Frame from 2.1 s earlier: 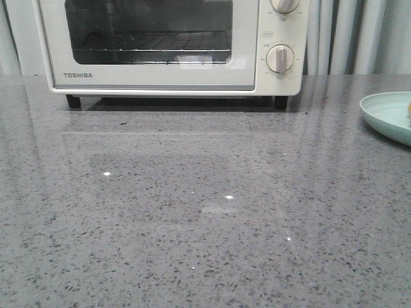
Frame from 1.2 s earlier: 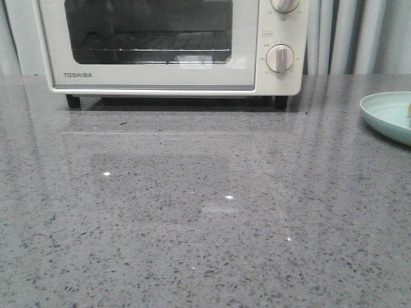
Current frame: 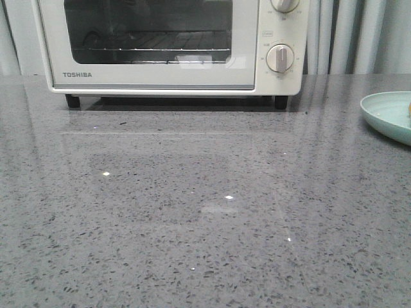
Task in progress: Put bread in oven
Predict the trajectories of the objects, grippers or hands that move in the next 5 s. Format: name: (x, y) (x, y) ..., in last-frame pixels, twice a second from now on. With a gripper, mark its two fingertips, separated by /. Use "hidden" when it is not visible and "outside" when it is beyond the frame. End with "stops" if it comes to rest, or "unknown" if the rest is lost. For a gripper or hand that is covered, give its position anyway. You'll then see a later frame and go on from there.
oven door with glass window: (151, 44) (151, 44) (151, 44) (151, 44) (151, 44) (151, 44) (151, 44) (145, 42) (142, 64) (139, 88) (136, 112)

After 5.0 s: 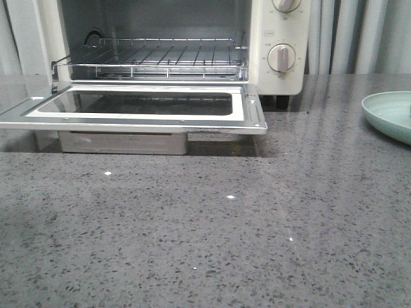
golden croissant: (410, 110) (410, 110) (410, 110) hidden hidden (402, 3) (299, 19) (211, 9) (201, 20) (191, 30) (182, 41)

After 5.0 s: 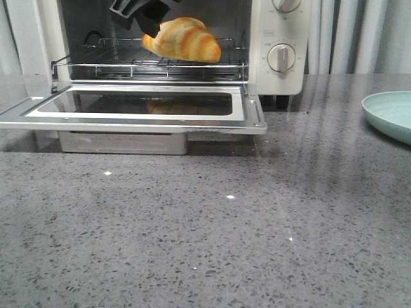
black robot gripper: (154, 37)/(171, 26) (108, 22)/(124, 25) outside outside outside outside outside outside outside outside outside

